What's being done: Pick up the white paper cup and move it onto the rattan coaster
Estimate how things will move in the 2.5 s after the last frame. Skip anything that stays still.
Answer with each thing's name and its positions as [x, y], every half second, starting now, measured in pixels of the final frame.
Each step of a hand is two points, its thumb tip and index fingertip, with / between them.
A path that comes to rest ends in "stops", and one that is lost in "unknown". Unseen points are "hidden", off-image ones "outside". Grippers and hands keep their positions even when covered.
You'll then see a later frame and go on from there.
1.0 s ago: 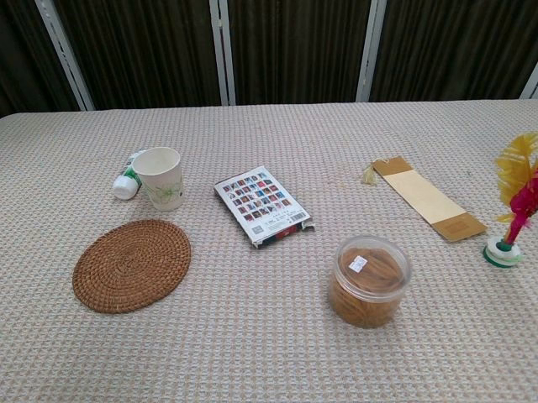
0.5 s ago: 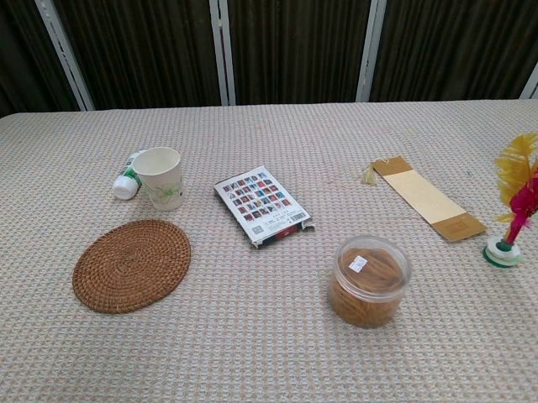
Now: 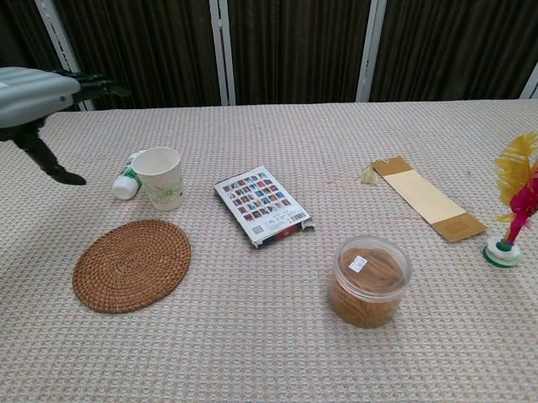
white paper cup: [161, 178] [160, 178] [160, 174] [153, 167] [122, 213] [120, 227]
five-fingered robot hand: [84, 181]/[129, 93] [138, 193]/[174, 125] [153, 189]/[172, 149] [147, 183]/[166, 141] [112, 230]/[140, 187] [110, 245]/[140, 200]

